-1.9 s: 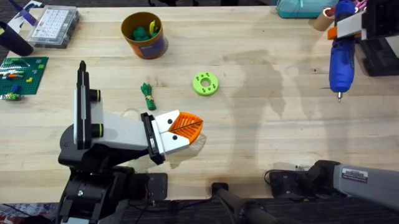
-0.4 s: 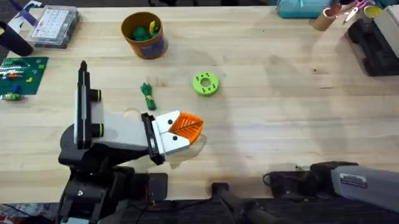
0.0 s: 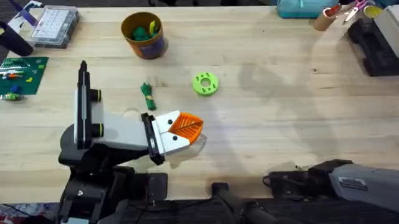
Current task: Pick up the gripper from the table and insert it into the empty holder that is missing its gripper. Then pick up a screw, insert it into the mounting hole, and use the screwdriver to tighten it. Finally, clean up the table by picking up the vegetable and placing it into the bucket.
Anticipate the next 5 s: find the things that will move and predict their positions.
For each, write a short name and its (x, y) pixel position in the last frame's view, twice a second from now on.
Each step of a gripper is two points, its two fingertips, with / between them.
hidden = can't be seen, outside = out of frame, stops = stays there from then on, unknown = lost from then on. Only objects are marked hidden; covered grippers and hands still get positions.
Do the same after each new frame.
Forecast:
blue electric screwdriver: hidden hidden (216, 6) (199, 22) (181, 38) (164, 49) (147, 53) (137, 57) (137, 60) stops
right gripper: outside outside outside outside outside (145, 28)/(155, 7) (131, 50)/(139, 21) (123, 65)/(129, 32) (123, 67)/(127, 35) stops

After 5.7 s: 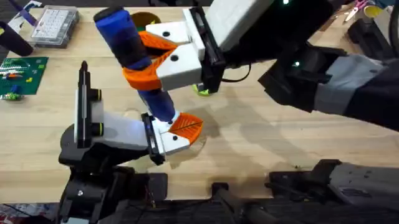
blue electric screwdriver: (137, 63) (122, 44) (154, 31) hidden hidden hidden hidden hidden hidden (265, 39) (249, 52)
small black screw: (170, 121) (170, 120) (170, 119) (170, 119) (170, 119) (170, 119) (170, 119) (167, 116) (163, 110) (151, 99) (135, 89)
left gripper: (203, 121)/(203, 123) (202, 120)/(203, 122) (203, 120)/(203, 122) (203, 120)/(203, 122) (203, 120)/(203, 122) (203, 120)/(203, 122) (203, 120)/(203, 122) (200, 115)/(202, 118) (195, 107)/(199, 112) (182, 92)/(190, 100) (163, 79)/(178, 87)
right gripper: (123, 70)/(127, 40) outside (148, 1)/(157, 0) (171, 13)/(177, 9) (208, 33)/(211, 24) (223, 42)/(224, 30) (223, 42)/(224, 30) (225, 40)/(228, 29) (229, 38)/(233, 26) (247, 39)/(256, 27) (268, 43)/(289, 26)

